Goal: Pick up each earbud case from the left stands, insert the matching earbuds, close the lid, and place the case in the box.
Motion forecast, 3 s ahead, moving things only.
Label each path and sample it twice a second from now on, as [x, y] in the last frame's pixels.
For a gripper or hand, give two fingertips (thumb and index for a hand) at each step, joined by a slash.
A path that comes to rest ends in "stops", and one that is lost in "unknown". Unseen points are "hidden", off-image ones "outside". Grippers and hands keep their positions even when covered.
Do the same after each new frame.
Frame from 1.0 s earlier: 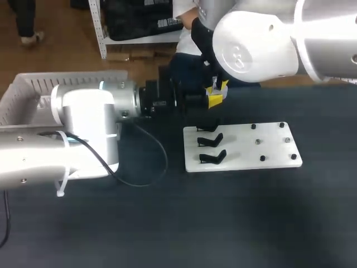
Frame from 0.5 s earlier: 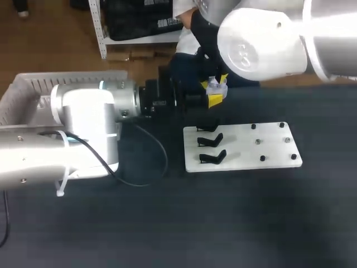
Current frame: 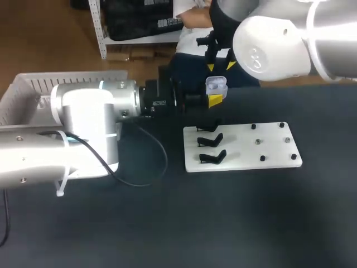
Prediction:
lavender earbud case: [216, 89] [216, 89] [216, 90] [203, 86] [139, 66] [84, 80] [93, 92]
hand on the left: outside outside outside outside [245, 27]/[249, 39] [205, 63]/[201, 74] [211, 89]/[209, 94]
hand on the right: outside outside outside [219, 7]/[212, 9] [229, 40]/[219, 39] [218, 60]/[209, 71] outside
robot's left gripper: [220, 91]/[221, 97] [220, 91]/[221, 97] [220, 91]/[221, 97] [211, 85]/[213, 91] [135, 66]/[137, 72] [85, 82]/[88, 87] [94, 93]/[97, 98]
robot's right gripper: [214, 69]/[227, 67] [215, 77]/[228, 76] [215, 83]/[228, 82] [229, 65]/[248, 67] [229, 83]/[264, 89] [230, 96]/[265, 104] [228, 102]/[263, 111]

